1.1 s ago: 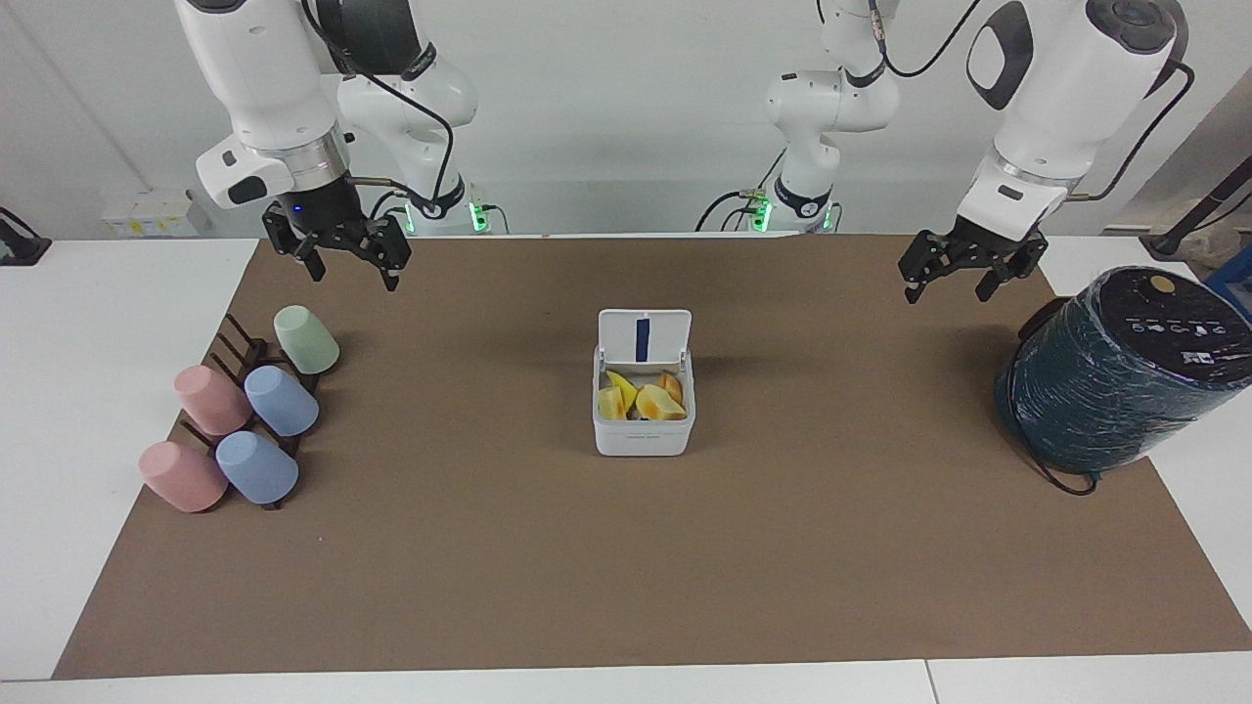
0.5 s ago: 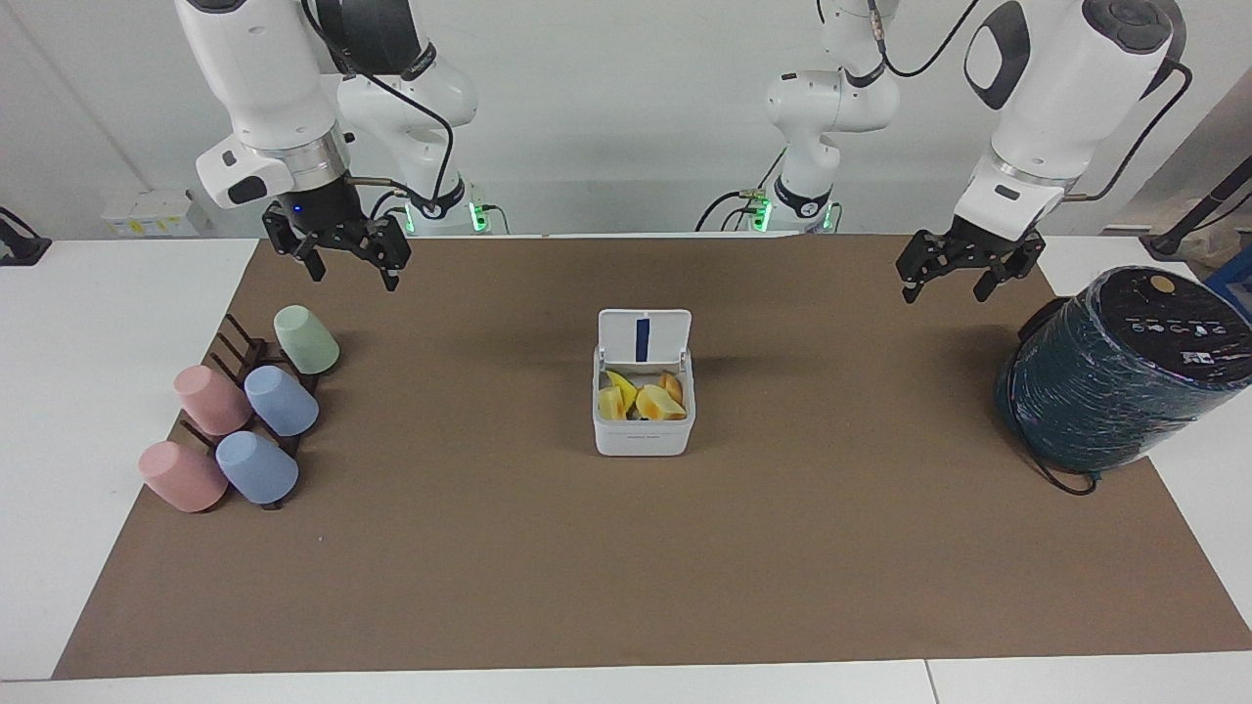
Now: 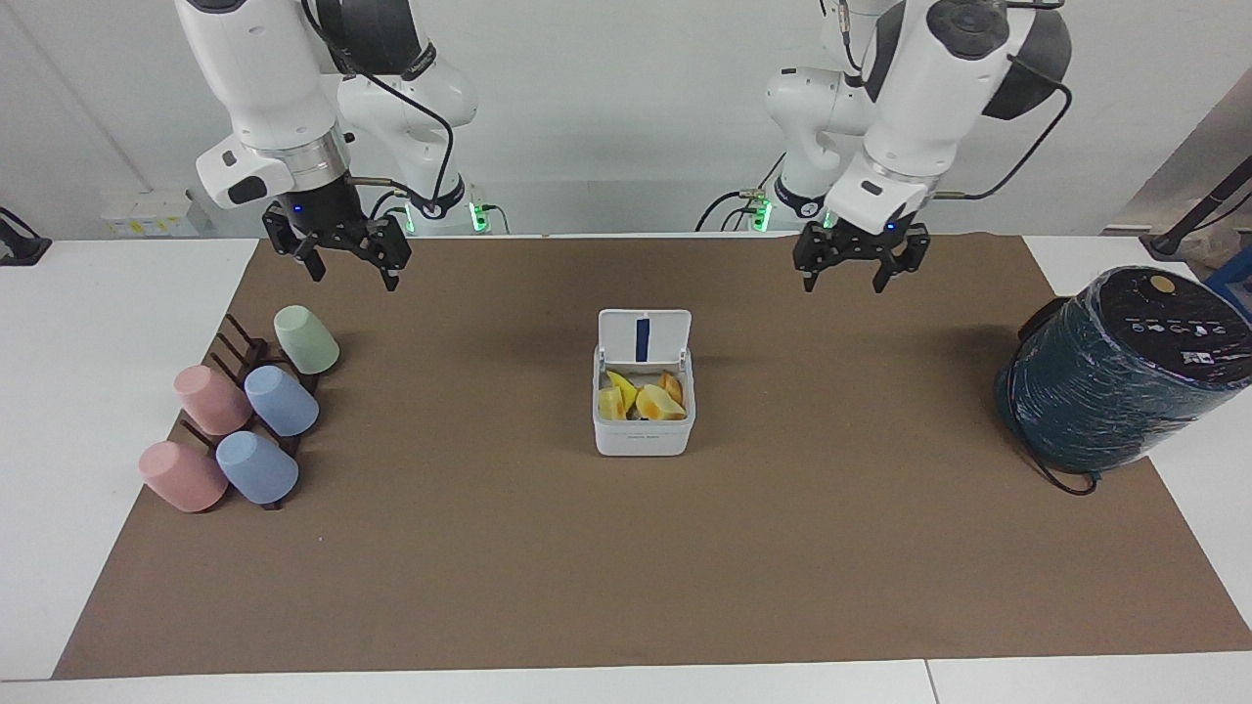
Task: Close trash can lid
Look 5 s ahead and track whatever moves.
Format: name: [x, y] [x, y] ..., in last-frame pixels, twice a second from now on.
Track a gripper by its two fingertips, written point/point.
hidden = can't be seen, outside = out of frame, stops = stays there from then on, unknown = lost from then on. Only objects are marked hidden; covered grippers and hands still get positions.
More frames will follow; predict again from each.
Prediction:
white trash can lid: [644, 336] [644, 336] [644, 336] [644, 342] [644, 360] [644, 376] stops
robot's left gripper: [812, 288]/[876, 288] [699, 271]/[726, 270] [659, 279]/[671, 279] [635, 321]/[646, 321] [651, 369]/[659, 368] [647, 384]/[653, 383] [642, 397]/[648, 396] [637, 398]/[644, 398] [692, 390]/[700, 388] [814, 374]/[825, 373] [914, 337]/[930, 336]

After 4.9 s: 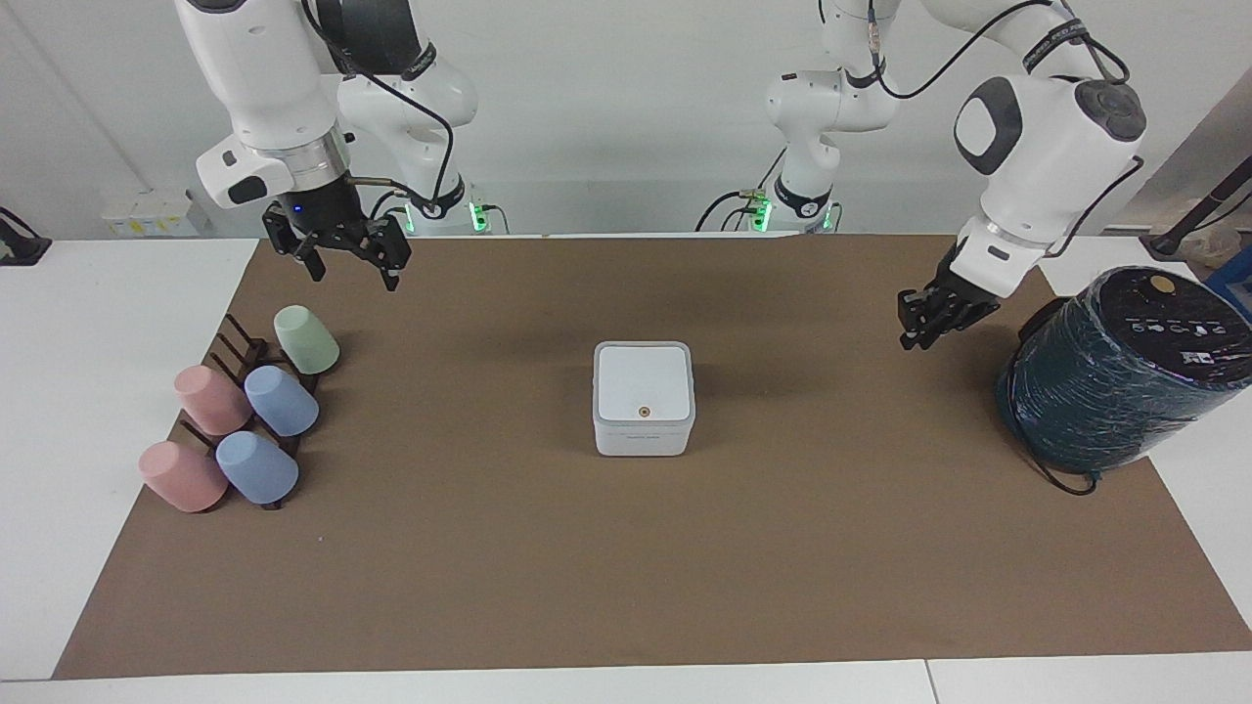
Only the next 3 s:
robot's left gripper: [909, 344]/[925, 343] [929, 287]/[961, 285] [917, 280]/[981, 276] [932, 279]/[997, 276] stops

